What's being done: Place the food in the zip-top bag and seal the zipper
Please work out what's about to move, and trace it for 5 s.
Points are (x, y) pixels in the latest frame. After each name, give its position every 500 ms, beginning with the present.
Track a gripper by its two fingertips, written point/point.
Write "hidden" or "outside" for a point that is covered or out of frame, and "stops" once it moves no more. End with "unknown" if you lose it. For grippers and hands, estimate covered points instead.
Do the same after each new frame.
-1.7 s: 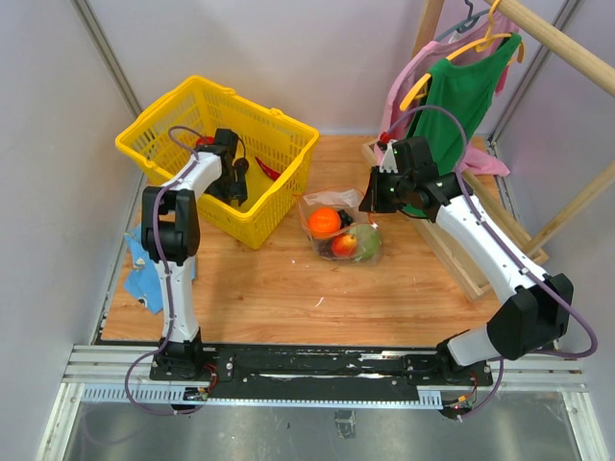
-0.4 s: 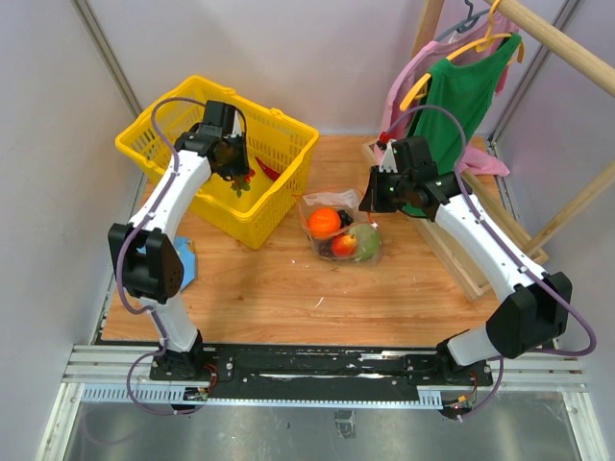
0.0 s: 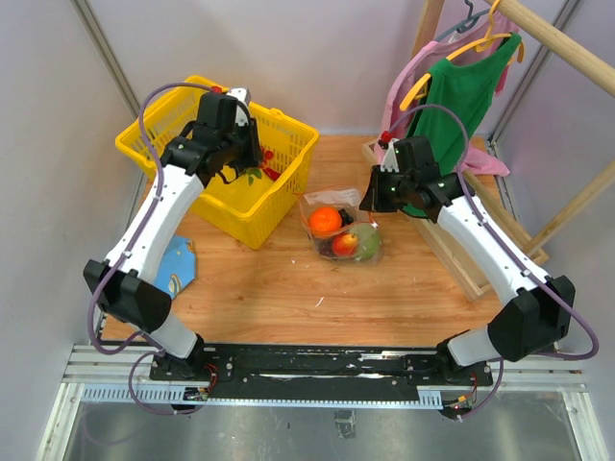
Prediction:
red berry bunch with leaves: (259, 164) (299, 180) (333, 202) (348, 213) (349, 219) (349, 217) stops
robot's left gripper: (253, 157)/(262, 156) (294, 168)/(302, 172) (332, 198)/(337, 205) (346, 210)/(350, 217) (341, 202)/(354, 220) (315, 179)/(339, 197) (257, 159)/(293, 169) (223, 163)/(255, 162) (225, 165)/(249, 161) (234, 167)/(254, 164) (236, 171)/(251, 168)

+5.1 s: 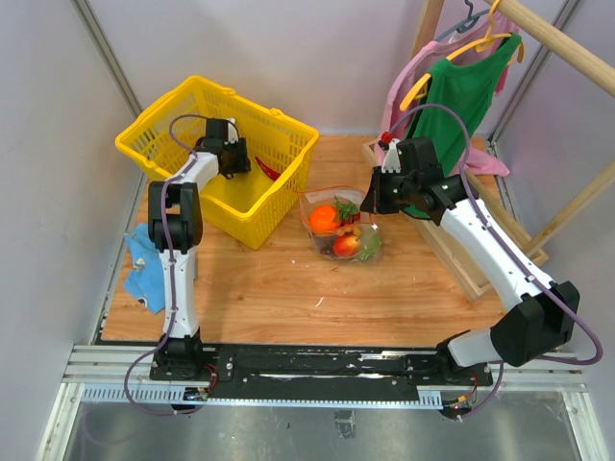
clear zip-top bag: (340, 226) (340, 226) (339, 226) (338, 226) (338, 226) (340, 226) (344, 226) (351, 229) (354, 230) (349, 229) (333, 228)
red berry bunch with leaves: (348, 213) (348, 213) (347, 214) (345, 214) (344, 213) (346, 213) (347, 215) (349, 220) (350, 222) (348, 219) (335, 223)
dark purple plum: (241, 165) (238, 159) (247, 149) (278, 153) (324, 192) hidden hidden (354, 229) (354, 229) (353, 228) (340, 231)
orange fruit: (325, 220) (325, 220) (324, 221) (323, 221) (321, 221) (322, 223) (324, 226) (329, 232) (331, 234) (326, 229) (310, 227)
red-yellow mango: (346, 245) (346, 245) (345, 246) (345, 246) (345, 246) (346, 246) (350, 246) (360, 247) (364, 247) (357, 249) (339, 254)
green round vegetable: (364, 243) (364, 243) (364, 243) (364, 243) (364, 243) (364, 243) (368, 241) (378, 237) (381, 235) (376, 242) hidden
robot's left gripper: (239, 170)/(250, 168) (234, 166)/(245, 165) (236, 158)/(247, 157) (273, 160)/(285, 164) (319, 197)/(328, 206) (327, 213)/(341, 230) (312, 194)/(333, 212) (292, 188)/(318, 203) (300, 205)/(323, 221) (305, 215)/(306, 216) (312, 210)/(312, 210)
robot's right gripper: (361, 208)/(362, 208) (361, 208)/(362, 208) (360, 208)/(361, 208) (356, 207)/(357, 207) (355, 205)/(356, 205) (355, 204)/(356, 204) (356, 203)/(357, 203) (362, 197)/(363, 196) (362, 199)/(363, 199) (366, 201)/(367, 201) (373, 209)/(378, 208)

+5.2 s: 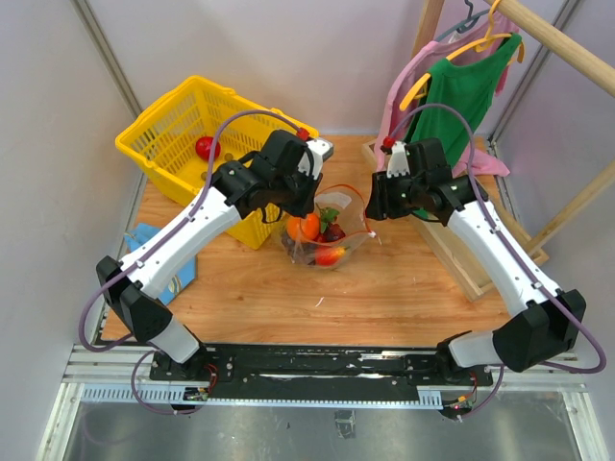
clear zip-top bag: (325, 228) (326, 228) (329, 228) (338, 229) stops
red berry bunch with leaves: (329, 225) (330, 223) (332, 221) (342, 222) stops
dark purple plum: (333, 233) (335, 232) (338, 229) (351, 228) (352, 228) (353, 228) stops
orange fruit: (303, 227) (303, 227) (305, 227) (315, 229) stops
red-yellow mango: (330, 255) (330, 255) (335, 253) (350, 251) stops
robot's left gripper: (314, 210)/(314, 210) (313, 209)/(313, 209) (314, 209)/(314, 209) (311, 208)/(311, 208) (313, 204)/(314, 205) (314, 204)/(315, 204) (289, 181)/(309, 187) (224, 148)/(251, 144) (195, 151)/(223, 142) (193, 148)/(218, 136) (201, 148)/(222, 139)
robot's right gripper: (365, 214)/(376, 212) (365, 205)/(382, 201) (361, 219)/(372, 218) (382, 206)/(383, 206) (380, 210)/(384, 209) (378, 216)/(380, 216) (379, 214)/(380, 214) stops

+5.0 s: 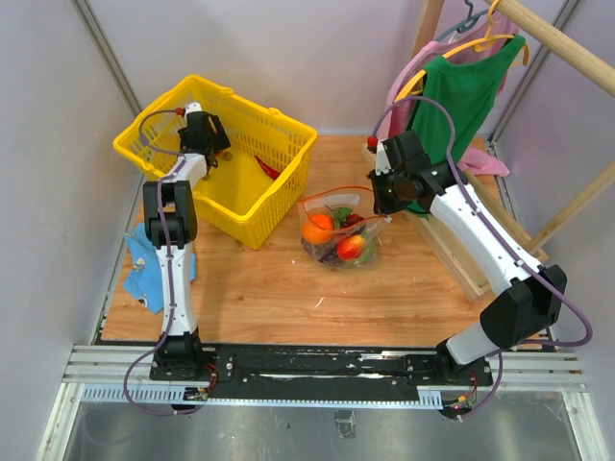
red berry bunch with leaves: (345, 218) (345, 218) (344, 219) (343, 221) (344, 224) stops
red apple: (211, 147) (216, 144) (222, 134) (249, 134) (299, 158) (339, 203) (339, 216) (339, 220) (337, 229) (335, 237) (333, 238)
robot's left gripper: (201, 148)/(222, 139) (207, 145)/(228, 138) (208, 135)/(231, 127) (237, 134)/(261, 130) (293, 155)/(316, 165) (331, 196)/(351, 215) (333, 212)/(353, 231) (328, 210)/(350, 231) (317, 205)/(342, 228) (290, 202)/(317, 223) (301, 212)/(301, 212)

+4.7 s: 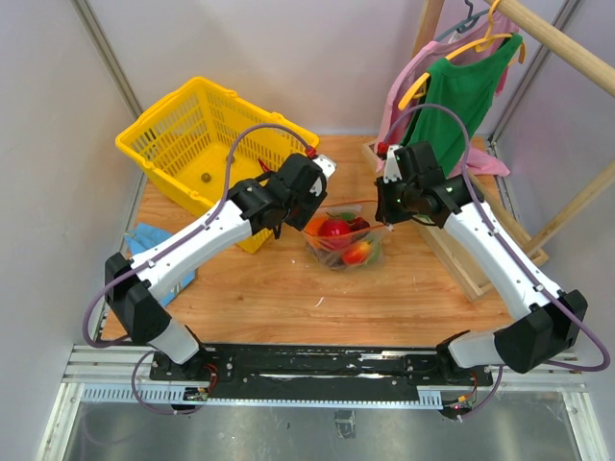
clear zip-top bag: (344, 235) (337, 239) (332, 241) (331, 241) (329, 241) stops
red berry bunch with leaves: (350, 224) (343, 229) (338, 232) (336, 232) (335, 232) (334, 232) (334, 233) (335, 234) hidden hidden hidden
dark purple plum: (359, 228) (354, 235) (349, 240) (348, 241) (347, 241) (347, 240) (347, 241) (348, 241) hidden hidden hidden
red apple: (334, 234) (333, 241) (330, 247) (328, 249) (327, 248) (325, 247) (324, 248) (325, 251) stops
orange fruit: (319, 230) (312, 239) (308, 245) stops
red-yellow mango: (357, 253) (350, 260) (345, 266) stops
green round vegetable: (364, 251) (357, 258) (352, 263) stops
robot's left gripper: (291, 206)/(304, 216) (301, 223)/(301, 223) (294, 222)/(294, 222) (295, 221)/(295, 221) (294, 221)/(294, 221) (289, 220)/(289, 220) (278, 206)/(292, 212) (324, 216)/(335, 230) (349, 240)/(356, 254) (357, 251)/(357, 251) (354, 254)/(354, 254)
robot's right gripper: (378, 217)/(379, 217) (380, 216)/(381, 216) (363, 221)/(379, 213) (372, 246)/(385, 231) (366, 244)/(373, 233) (364, 242)/(365, 240) (363, 244)/(364, 241) (362, 244)/(364, 241) (361, 245)/(362, 243) (359, 246)/(362, 240) (361, 256)/(367, 242)

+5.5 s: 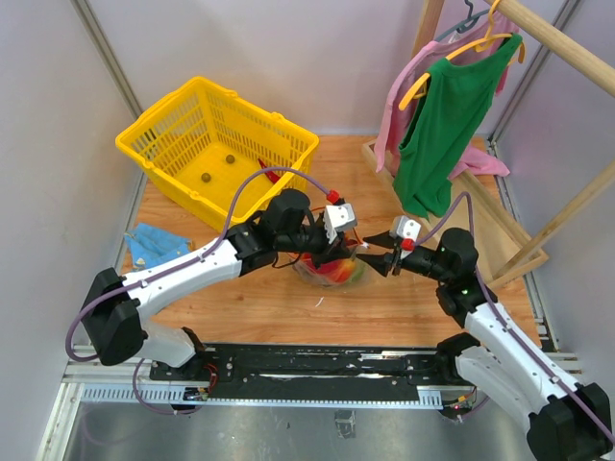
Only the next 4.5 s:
robot's left gripper: (352, 256)/(352, 256) (352, 255)/(352, 255) (346, 234)/(351, 253) (361, 225)/(363, 247) (364, 243)/(364, 248) (363, 241)/(363, 250) (362, 244)/(362, 245) (352, 240)/(352, 241) stops
robot's right gripper: (357, 254)/(362, 240) (354, 244)/(354, 243) (354, 245)/(354, 245) (354, 248)/(354, 247) (354, 248)/(354, 247) (354, 248)/(354, 247) (355, 248)/(355, 247) (356, 246)/(356, 246) (352, 250)/(354, 240) (350, 242)/(351, 241)

